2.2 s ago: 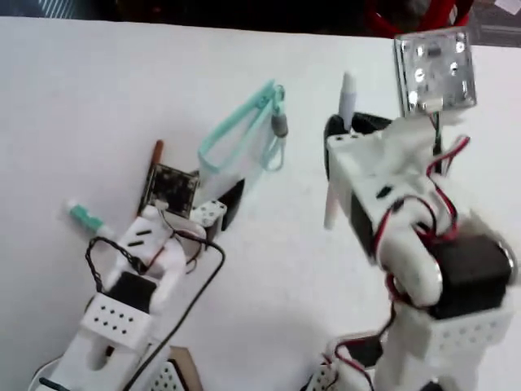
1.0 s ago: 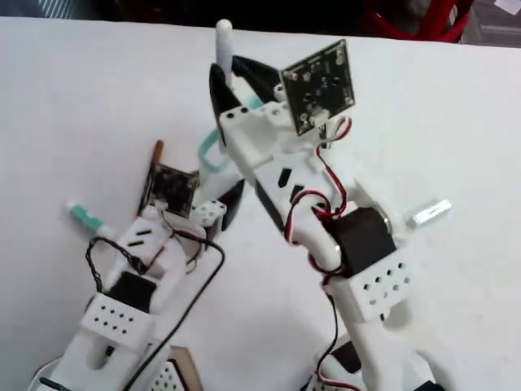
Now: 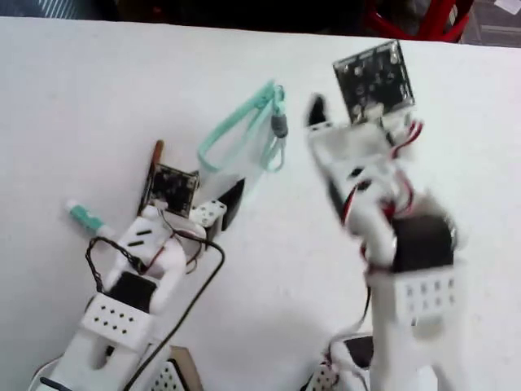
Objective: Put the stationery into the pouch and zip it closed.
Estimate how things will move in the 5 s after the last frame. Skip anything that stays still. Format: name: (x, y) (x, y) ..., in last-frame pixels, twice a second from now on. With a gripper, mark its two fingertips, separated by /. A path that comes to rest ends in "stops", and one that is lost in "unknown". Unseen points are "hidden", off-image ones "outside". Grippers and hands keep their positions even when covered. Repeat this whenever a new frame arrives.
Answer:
translucent pouch with teal zipper: (237, 158) (232, 154) stops
small pale blue eraser: hidden hidden (430, 213) (430, 213) (430, 213) hidden hidden hidden (236, 108) (190, 85) (206, 99)
left gripper: (225, 169)/(245, 178) (219, 167)/(237, 174) (215, 165)/(231, 172) stops
right gripper: (318, 95)/(364, 83) (377, 152)/(410, 155) (424, 199)/(446, 214) (424, 200)/(442, 216) (425, 202)/(437, 219) (434, 188)/(445, 203) (447, 166)/(461, 174) (358, 135)/(380, 131) (221, 104)/(247, 94) (177, 85)/(200, 77) (197, 103)/(224, 93)

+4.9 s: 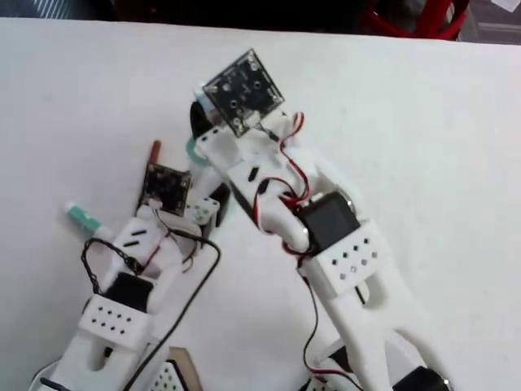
left gripper: (215, 166)/(231, 173) (214, 166)/(231, 173) (214, 166)/(231, 173) (214, 166)/(231, 173) (151, 174)/(180, 175) (72, 184)/(116, 179) (53, 185)/(101, 179) (106, 173)/(145, 171) (130, 167)/(156, 165) (134, 164)/(149, 164) (97, 154)/(120, 155)
right gripper: (195, 101)/(217, 93) (209, 113)/(252, 93) (246, 79)/(273, 68) (249, 87)/(274, 83) (249, 92)/(270, 89) (250, 93)/(266, 90) stops

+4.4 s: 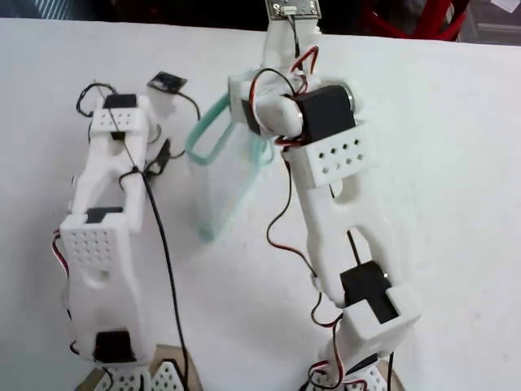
translucent pouch with teal zipper: (229, 156) (230, 156) (230, 156) (230, 156) (231, 155) (233, 156) (235, 156) (237, 157) stops
red and black marker: hidden hidden (86, 167) (149, 115) (192, 96) (221, 111) hidden hidden hidden hidden hidden
left gripper: (142, 166)/(155, 166) (104, 156)/(126, 157) (67, 147)/(97, 148) (127, 101)/(157, 98) (178, 78)/(200, 78) (202, 90)/(233, 96) (104, 116)/(129, 122) (37, 152)/(51, 153) (38, 198)/(46, 200) (52, 216)/(69, 217) (56, 213)/(85, 208)
right gripper: (251, 94)/(263, 91) (252, 94)/(265, 92) (254, 95)/(266, 93) (254, 95)/(266, 93) (260, 94)/(272, 91) (264, 93)/(276, 90) (265, 93)/(278, 91) (267, 94)/(279, 91) (268, 95)/(280, 92) stops

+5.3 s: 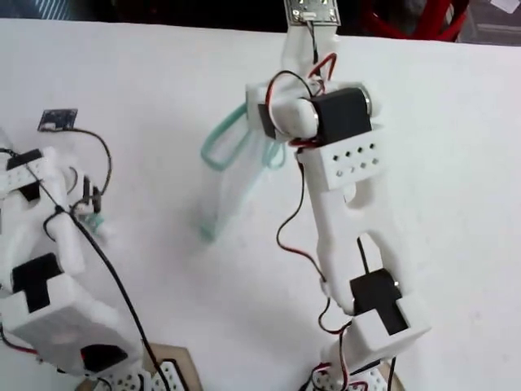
teal and white glue stick: (89, 221) (90, 234) hidden hidden (187, 101) (232, 112) (231, 144) hidden hidden hidden hidden
left gripper: (64, 210)/(94, 205) (77, 222)/(100, 220) (16, 166)/(39, 165) (64, 115)/(101, 119) (169, 81)/(210, 90) (216, 100)/(251, 109) (209, 138)/(248, 150) (205, 151)/(242, 161) (205, 155)/(234, 158) (202, 157)/(225, 157) (201, 157)/(223, 157)
right gripper: (266, 98)/(278, 95) (265, 98)/(278, 95) (265, 98)/(278, 95) (265, 98)/(278, 95) (267, 98)/(279, 96) (269, 98)/(281, 96) (271, 98)/(283, 95) (269, 97)/(282, 95) (269, 96)/(282, 94) (254, 95)/(282, 87) (258, 110)/(300, 90)

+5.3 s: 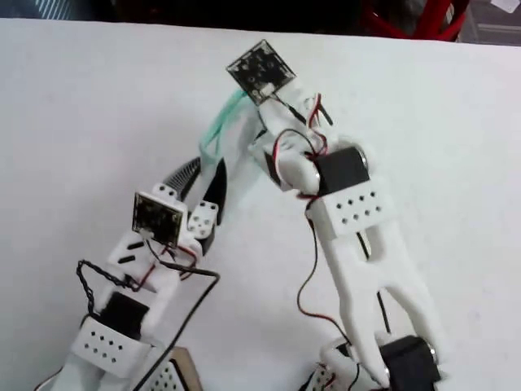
translucent pouch with teal zipper: (234, 151) (234, 151) (236, 153) (247, 159) (242, 156) (238, 155) (241, 160) (245, 165) stops
left gripper: (201, 157)/(223, 157) (200, 156)/(222, 157) (203, 158)/(224, 159) (203, 159)/(225, 160) (204, 162)/(225, 162) (204, 164)/(226, 165) (207, 167)/(230, 168) (209, 169)/(233, 172) stops
right gripper: (258, 129)/(306, 94) (252, 116)/(297, 89) (241, 118)/(260, 106) (219, 170)/(232, 158) (236, 161)/(264, 141) (255, 144)/(293, 121) (258, 139)/(295, 123) (262, 133)/(297, 126) (255, 133)/(288, 129) (233, 151)/(258, 144) (229, 155)/(247, 149)

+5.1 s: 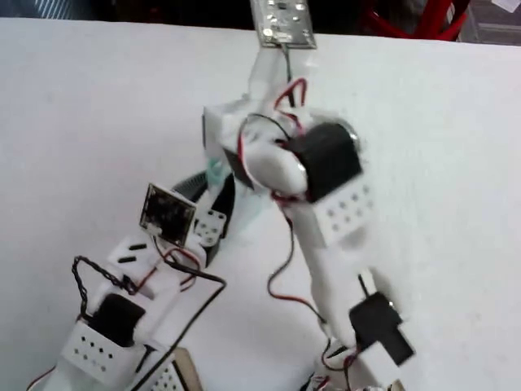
translucent pouch with teal zipper: (244, 169) (244, 171) (242, 172) (249, 168) (264, 169) (279, 172) (290, 175) (288, 176) (287, 176) (283, 188) (287, 193)
left gripper: (209, 171)/(232, 173) (209, 174)/(232, 174) (205, 170)/(227, 170) (210, 188)/(246, 201) (205, 175)/(245, 189) (196, 151)/(237, 165) (190, 134)/(231, 147) (196, 138)/(236, 151) (198, 143)/(237, 156) (195, 143)/(233, 164) (190, 143)/(228, 174)
right gripper: (230, 156)/(246, 150) (215, 166)/(230, 159) (222, 152)/(237, 146) (235, 129)/(249, 122) (253, 131)/(269, 120) (273, 141)/(291, 125) (286, 147)/(315, 124) (276, 146)/(333, 106) (272, 152)/(305, 123) (271, 171)/(290, 150) (274, 193)/(285, 173)

